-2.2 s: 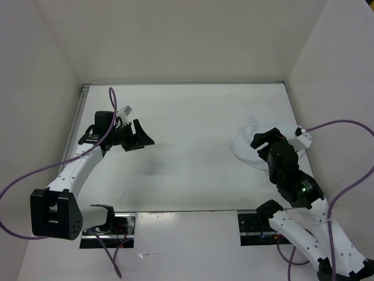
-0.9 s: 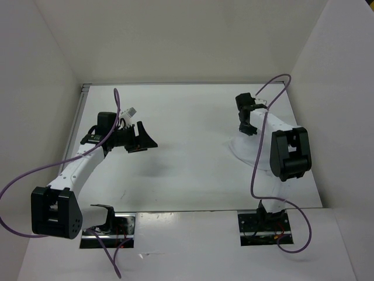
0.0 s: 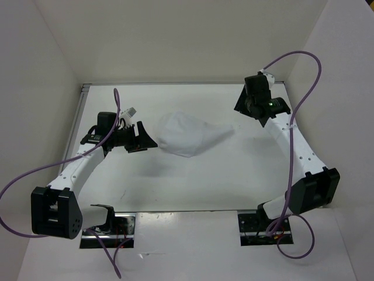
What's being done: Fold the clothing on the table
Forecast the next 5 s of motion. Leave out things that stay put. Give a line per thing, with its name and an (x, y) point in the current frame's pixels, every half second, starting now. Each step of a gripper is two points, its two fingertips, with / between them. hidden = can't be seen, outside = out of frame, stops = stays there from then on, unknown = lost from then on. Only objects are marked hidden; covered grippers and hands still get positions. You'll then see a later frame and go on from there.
white cloth garment: (190, 135) (189, 135) (189, 135) (196, 134) (205, 133) (207, 140) (206, 146) (206, 146) (206, 146) (207, 146) (217, 126)
robot's right gripper: (239, 106)/(247, 110) (198, 132)/(206, 133) (200, 142)/(205, 143) (195, 123)/(195, 123) (199, 83)/(199, 83) (218, 110)/(225, 112) (222, 140)/(229, 141) (221, 143)/(228, 145) (222, 159)/(228, 161) (221, 161)/(222, 161) (224, 118)/(224, 118)

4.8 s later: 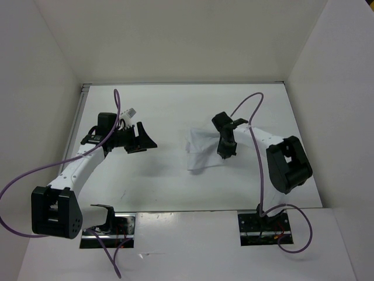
white cloth garment: (207, 146) (231, 98) (208, 93) (170, 79) (191, 131) (196, 140) (196, 140) (197, 140) (196, 127) (195, 102) (196, 109)
robot's left gripper: (147, 149)/(157, 145) (147, 148)/(156, 145) (146, 148)/(156, 145) (145, 149)/(155, 146) (145, 149)/(155, 146) (153, 159)/(161, 155) (160, 156)/(165, 152) (171, 154)/(172, 153) (169, 128)/(169, 128) (164, 84)/(164, 84) (161, 93)/(161, 93)
robot's right gripper: (224, 157)/(224, 157) (231, 78)/(231, 78) (192, 102)/(192, 102) (191, 57)/(191, 57) (221, 161)/(221, 161) (225, 164)/(225, 164) (225, 163)/(225, 163) (226, 162)/(226, 162) (234, 142)/(234, 142) (237, 83)/(237, 83) (238, 93)/(238, 93)

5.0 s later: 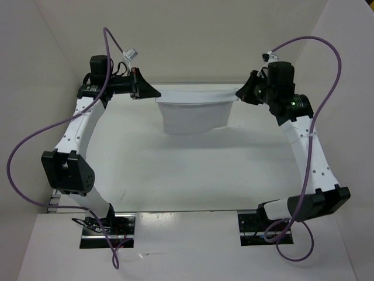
white cloth garment: (196, 110) (198, 123) (193, 92) (187, 129) (187, 147) (188, 143) (187, 140) stops
robot's left gripper: (161, 94)/(161, 94) (161, 91)/(161, 91) (152, 67)/(152, 67) (155, 155)/(155, 155) (153, 166)/(153, 166) (154, 141)/(154, 141) (155, 135)/(155, 135) (148, 113)/(153, 104) (156, 131)/(156, 131) (158, 141)/(158, 141) (156, 146)/(156, 146)
robot's right gripper: (238, 93)/(238, 93) (236, 88)/(236, 88) (235, 70)/(235, 70) (218, 159)/(218, 159) (220, 171)/(220, 171) (224, 151)/(224, 151) (220, 139)/(220, 139) (220, 117)/(226, 120) (223, 131)/(231, 134) (218, 146)/(223, 148) (215, 150)/(219, 151)

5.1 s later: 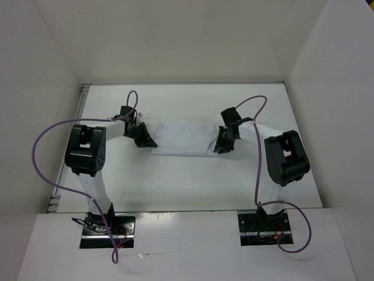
white cloth garment: (186, 140) (188, 140) (189, 140) (191, 140) (191, 140) (191, 141) (192, 141) (195, 140) (198, 139) (198, 139) (195, 138)
robot's left gripper: (157, 146)/(157, 146) (158, 146)/(158, 146) (160, 146)/(160, 146) (158, 145)/(162, 143) (180, 128)/(180, 128) (187, 151)/(187, 151) (190, 156)/(190, 156) (194, 156)/(194, 156) (202, 156)/(202, 156) (165, 126)/(165, 126) (168, 143)/(168, 143)
robot's right gripper: (215, 151)/(218, 152) (219, 154)/(219, 154) (228, 151)/(228, 151) (227, 148)/(236, 150) (225, 145)/(232, 149) (219, 137)/(225, 142) (217, 142)/(217, 142) (219, 135)/(219, 135) (218, 128)/(218, 128) (218, 128)/(218, 128) (210, 125)/(210, 125)

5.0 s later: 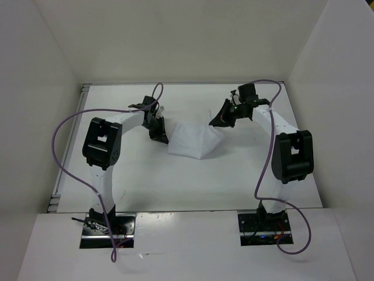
white cloth garment: (195, 138) (189, 139) (189, 139) stops
robot's left gripper: (168, 143)/(168, 143) (175, 144)/(175, 144) (175, 144)/(175, 144) (163, 139)/(163, 139) (168, 114)/(168, 114) (164, 118)/(164, 118) (167, 124)/(167, 124) (177, 142)/(177, 142) (177, 153)/(177, 153) (173, 153)/(173, 153) (158, 142)/(167, 139)
robot's right gripper: (210, 125)/(210, 125) (191, 128)/(191, 128) (181, 130)/(181, 130) (171, 121)/(174, 124) (191, 126)/(191, 126) (175, 146)/(175, 146) (176, 145)/(176, 145) (194, 139)/(194, 139) (192, 152)/(192, 152) (194, 154)/(194, 154) (218, 134)/(228, 142)

